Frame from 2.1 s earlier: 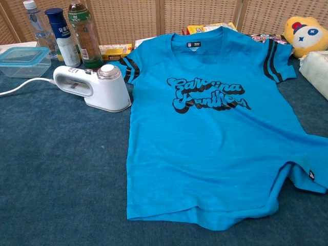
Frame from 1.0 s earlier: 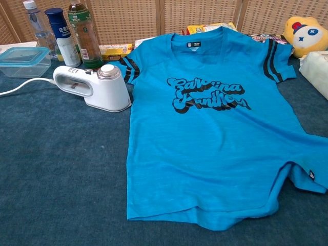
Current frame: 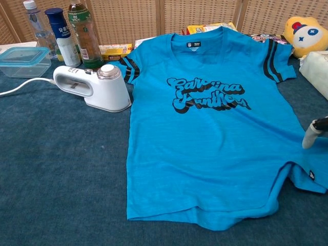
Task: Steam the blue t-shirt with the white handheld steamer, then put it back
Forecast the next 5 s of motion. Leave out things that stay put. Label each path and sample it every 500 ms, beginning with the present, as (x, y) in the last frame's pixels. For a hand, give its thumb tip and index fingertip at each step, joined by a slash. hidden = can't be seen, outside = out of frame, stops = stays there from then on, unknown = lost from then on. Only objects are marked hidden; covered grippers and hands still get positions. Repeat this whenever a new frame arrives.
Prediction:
left robot hand: outside outside outside outside (0, 67)/(8, 27) (21, 74)/(34, 34) (57, 86)/(77, 45) (79, 85)/(99, 48) (87, 87)/(108, 60) (91, 86)/(106, 68) (89, 87)/(100, 72)
right robot hand: (327, 177)/(305, 147) (324, 174)/(306, 154) (311, 166)/(308, 156) (310, 162)/(310, 156) (310, 160)/(311, 155) (313, 157)/(314, 152) (318, 153)/(318, 149) (320, 151)/(319, 146) (321, 148)/(321, 144) (324, 145)/(323, 142) (327, 142)/(325, 137)

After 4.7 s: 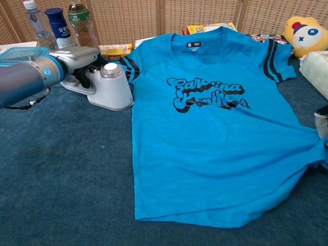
white handheld steamer: (100, 87) (95, 90) (81, 83) (115, 87) (166, 112) (189, 136) (178, 148) (165, 133) (157, 106) (165, 101) (192, 112)
left robot hand: (92, 86)/(104, 71) (86, 89)/(97, 73) (71, 83)/(84, 63) (104, 87)/(115, 67) (154, 108)/(166, 89) (174, 129)/(188, 111) (162, 141)/(178, 123) (149, 126)/(163, 109) (144, 102)/(153, 85) (151, 99)/(159, 81) (175, 109)/(185, 91)
right robot hand: (325, 144)/(324, 140) (327, 140)/(325, 136) (326, 143)/(325, 138) (324, 151)/(322, 147) (312, 155)/(312, 149) (307, 152)/(307, 147) (306, 151)/(306, 146) (308, 150)/(308, 145) (312, 149)/(311, 144) (314, 149)/(313, 143) (318, 149)/(316, 144)

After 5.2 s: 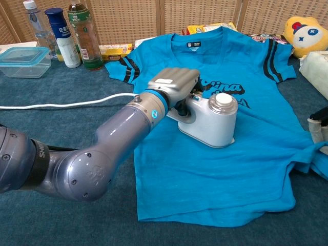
white handheld steamer: (205, 118) (222, 137) (202, 157) (161, 124) (162, 109) (197, 122) (208, 137) (161, 128) (107, 89) (95, 80) (107, 87)
left robot hand: (188, 115)/(197, 96) (201, 131)/(213, 112) (182, 148)/(198, 129) (146, 119)/(158, 101) (148, 105)/(156, 88) (180, 118)/(191, 99) (190, 130)/(201, 112) (145, 122)/(158, 104) (95, 88)/(106, 69) (84, 81)/(93, 63) (96, 88)/(104, 71)
right robot hand: (319, 149)/(318, 144) (318, 149)/(317, 145) (313, 150)/(312, 145) (309, 151)/(309, 146) (313, 150)/(311, 144) (318, 148)/(316, 143) (318, 148)/(317, 143) (312, 150)/(310, 144) (307, 151)/(306, 146) stops

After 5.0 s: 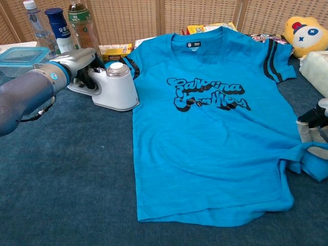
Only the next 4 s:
white handheld steamer: (107, 87) (106, 89) (104, 90) (102, 90) (99, 92) stops
left robot hand: (96, 88)/(104, 71) (95, 89)/(106, 68) (93, 88)/(109, 57) (92, 86)/(107, 46) (90, 92)/(106, 52) (84, 95)/(102, 51) (69, 96)/(88, 48) outside outside
right robot hand: (307, 150)/(306, 144) (306, 149)/(306, 143) (308, 149)/(302, 141) (311, 152)/(292, 136) (317, 161)/(284, 121) (326, 160)/(291, 109) (327, 156)/(304, 101) outside outside

